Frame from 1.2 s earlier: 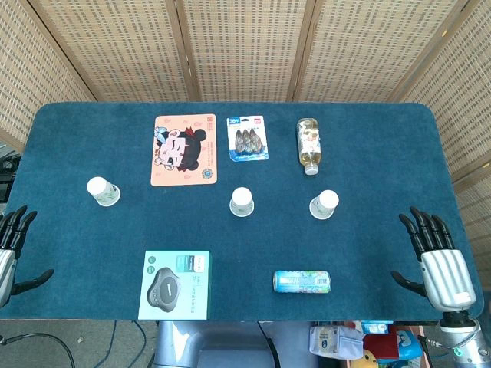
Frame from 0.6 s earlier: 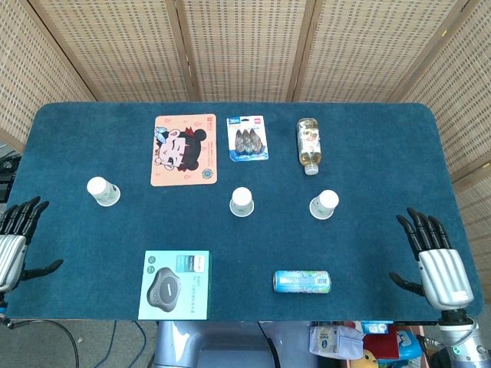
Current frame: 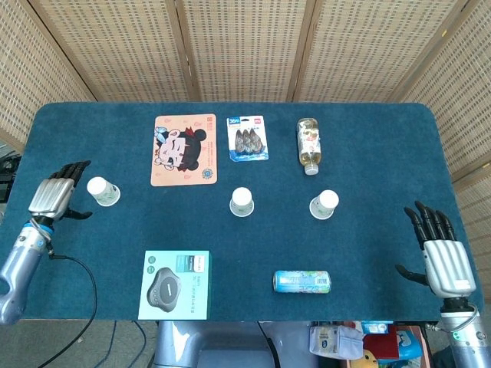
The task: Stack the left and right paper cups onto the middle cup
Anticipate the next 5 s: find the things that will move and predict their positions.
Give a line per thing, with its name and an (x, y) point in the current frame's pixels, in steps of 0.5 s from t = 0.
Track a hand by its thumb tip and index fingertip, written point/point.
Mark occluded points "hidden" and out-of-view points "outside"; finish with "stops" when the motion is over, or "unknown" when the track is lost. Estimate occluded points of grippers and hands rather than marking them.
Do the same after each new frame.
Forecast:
white paper cup: (104, 192) (104, 192) (103, 189) (138, 182) (206, 184) (239, 190) (242, 192) (242, 197) stops
left robot hand: (91, 213)/(91, 162) (101, 203)/(101, 166) (105, 197)/(101, 173) (138, 192)/(138, 168) (202, 195)/(210, 168) (234, 199)/(246, 172) (238, 201)/(249, 175) (240, 204)/(258, 165) (190, 199)/(202, 147) (109, 192)/(102, 134) (51, 224)/(24, 167)
right robot hand: (396, 265)/(404, 208) (402, 260)/(414, 203) (404, 259)/(416, 202) (404, 258)/(417, 201) (412, 255)/(429, 198) (420, 253)/(440, 196) (423, 251)/(445, 195) (423, 251)/(445, 195) (413, 249)/(429, 193) (393, 246)/(401, 190) (345, 229)/(337, 177)

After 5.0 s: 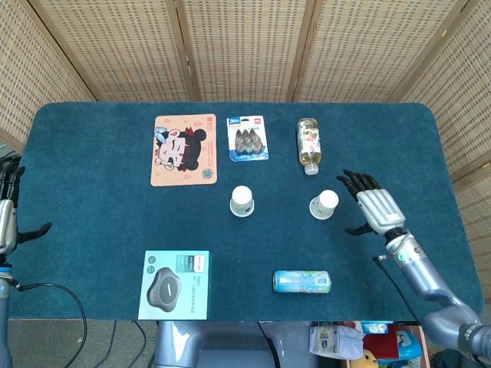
white paper cup: (324, 205) (324, 205) (322, 205) (311, 201) (272, 185) (253, 184) (249, 191) (245, 192) (243, 194) stops
right robot hand: (345, 229)/(337, 177) (337, 222)/(326, 180) (330, 218)/(324, 186) (317, 211)/(315, 187) (280, 196)/(275, 169) (260, 194)/(255, 168) (256, 200)/(249, 175) (252, 201)/(244, 176) (252, 202)/(241, 172) (262, 204)/(247, 162) (299, 205)/(286, 151)

